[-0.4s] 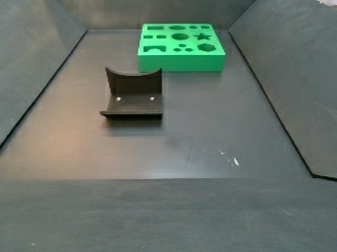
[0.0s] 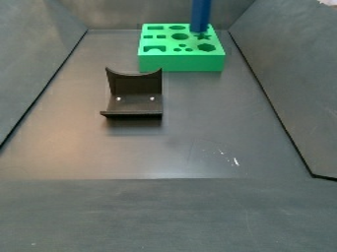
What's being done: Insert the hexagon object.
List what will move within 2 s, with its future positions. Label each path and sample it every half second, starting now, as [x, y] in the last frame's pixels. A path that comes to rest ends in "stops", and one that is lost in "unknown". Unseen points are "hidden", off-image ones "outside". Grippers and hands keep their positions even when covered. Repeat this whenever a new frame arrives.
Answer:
blue hexagonal peg: [201, 13] [209, 18] [207, 23] [208, 23] [211, 24]

